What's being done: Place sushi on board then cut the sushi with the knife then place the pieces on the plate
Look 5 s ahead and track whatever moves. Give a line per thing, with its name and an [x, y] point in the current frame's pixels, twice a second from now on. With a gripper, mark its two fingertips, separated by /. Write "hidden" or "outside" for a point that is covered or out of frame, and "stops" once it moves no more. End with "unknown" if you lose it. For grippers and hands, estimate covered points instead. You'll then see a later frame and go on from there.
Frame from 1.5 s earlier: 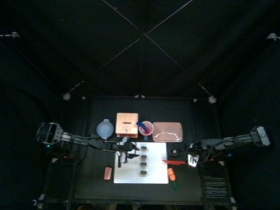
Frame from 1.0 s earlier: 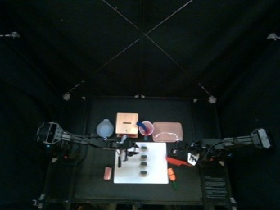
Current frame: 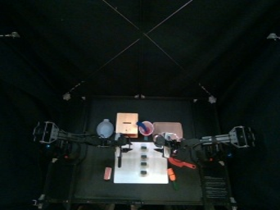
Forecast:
dark sushi piece: [144, 149] [144, 149] [144, 149] [150, 142] [158, 134] stops
dark sushi piece: [143, 157] [143, 157] [143, 157] [143, 157] [143, 157] [143, 157] [143, 157] [143, 157] [144, 157] [150, 151] [167, 131]
robot's right gripper: [158, 151]/[158, 143] [149, 152]/[149, 144] [146, 152]/[147, 144] [150, 148]/[151, 143] [162, 136]/[165, 131] [161, 137]/[164, 130] [151, 153]/[153, 145] [148, 159]/[149, 151] [147, 161]/[148, 153] [151, 155]/[152, 150] [169, 134]/[172, 129]

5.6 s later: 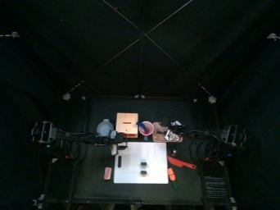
dark sushi piece: [143, 164] [143, 164] [143, 164] [144, 164] [146, 161] hidden hidden hidden [172, 134] stops
robot's right gripper: [168, 136]/[172, 130] [157, 149]/[159, 140] [149, 167]/[149, 157] [146, 168]/[146, 159] [146, 166]/[147, 160] [164, 142]/[166, 137] [174, 136]/[177, 131] [169, 137]/[174, 131] [154, 166]/[155, 156] [148, 176]/[148, 167] [146, 177]/[146, 168]

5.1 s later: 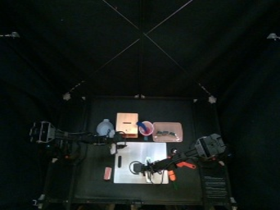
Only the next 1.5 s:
robot's right gripper: [146, 176]/[146, 168] [158, 149]/[159, 143] [172, 130]/[176, 126] [173, 131]/[178, 125]

